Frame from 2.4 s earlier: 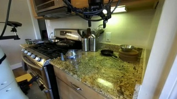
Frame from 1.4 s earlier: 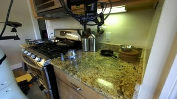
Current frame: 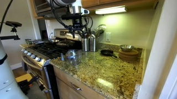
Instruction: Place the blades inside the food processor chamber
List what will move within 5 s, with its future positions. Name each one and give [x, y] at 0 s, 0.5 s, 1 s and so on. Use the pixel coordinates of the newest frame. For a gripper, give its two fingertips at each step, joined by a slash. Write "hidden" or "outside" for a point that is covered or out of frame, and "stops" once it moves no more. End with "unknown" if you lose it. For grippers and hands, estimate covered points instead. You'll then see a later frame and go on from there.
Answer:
gripper: [85, 38]/[75, 38] [71, 42]/[63, 41] [69, 42]/[61, 42] [68, 43]/[60, 43] [66, 46]/[59, 45] [65, 51]/[59, 50] [64, 53]/[58, 52] [64, 55]/[58, 54] [64, 55]/[60, 55] [65, 55]/[60, 54] [64, 55]/[61, 54]

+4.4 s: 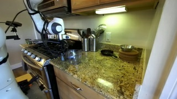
grey food processor blade: [62, 57] [62, 57] [62, 57] [62, 57] [62, 57] [62, 57] [62, 57] [62, 55] [61, 49] [63, 43] [69, 42]
gripper: [65, 56]/[60, 55] [65, 55]/[61, 54] [64, 55]/[62, 55] [65, 55]/[61, 54] [66, 55]/[60, 54] [64, 56]/[61, 55] [63, 55]/[61, 55] [63, 54]/[61, 53] [62, 47]/[59, 46] [64, 40]/[61, 40] [72, 39]/[69, 39]

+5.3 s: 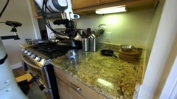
grey food processor blade: [73, 44] [73, 48] [73, 52] [74, 54] [74, 55] [75, 56] stops
gripper: [74, 41]/[72, 41] [74, 46]/[72, 46] [75, 50]/[72, 49] [75, 52]/[73, 52] [75, 54]/[73, 53] [76, 55]/[74, 54] [76, 54]/[74, 54] [76, 54]/[74, 54] [76, 55]/[74, 54] [75, 55]/[73, 55] [75, 56]/[73, 55]

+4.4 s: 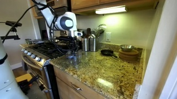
gripper: [75, 55]/[73, 55] [75, 56]/[73, 55] [75, 55]/[73, 55] [76, 56]/[74, 55] [76, 57]/[73, 56] [76, 55]/[70, 53] [75, 46]/[68, 45] [74, 41]/[66, 41] [75, 44]/[67, 44] [75, 47]/[67, 47] [75, 49]/[67, 50]

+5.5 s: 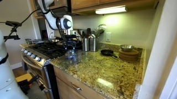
silver domed lid: [71, 54] [71, 54] [70, 52] [70, 48] [70, 42] [74, 43] [75, 46] [73, 48] [74, 50] stops
gripper: [73, 51]/[68, 51] [73, 50]/[68, 51] [73, 49]/[68, 49] [71, 42]/[66, 43] [72, 38]/[67, 38] [77, 39]/[71, 39] [78, 42]/[73, 42] [76, 44]/[70, 43] [76, 46]/[71, 45] stops

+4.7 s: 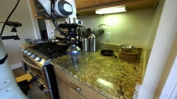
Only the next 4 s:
gripper: [77, 45]/[71, 45] [77, 45]/[71, 45] [77, 45]/[71, 45] [77, 45]/[71, 45] [77, 45]/[71, 45] [76, 47]/[71, 46] [77, 46]/[68, 45] [74, 40]/[65, 39] [71, 36]/[62, 35]

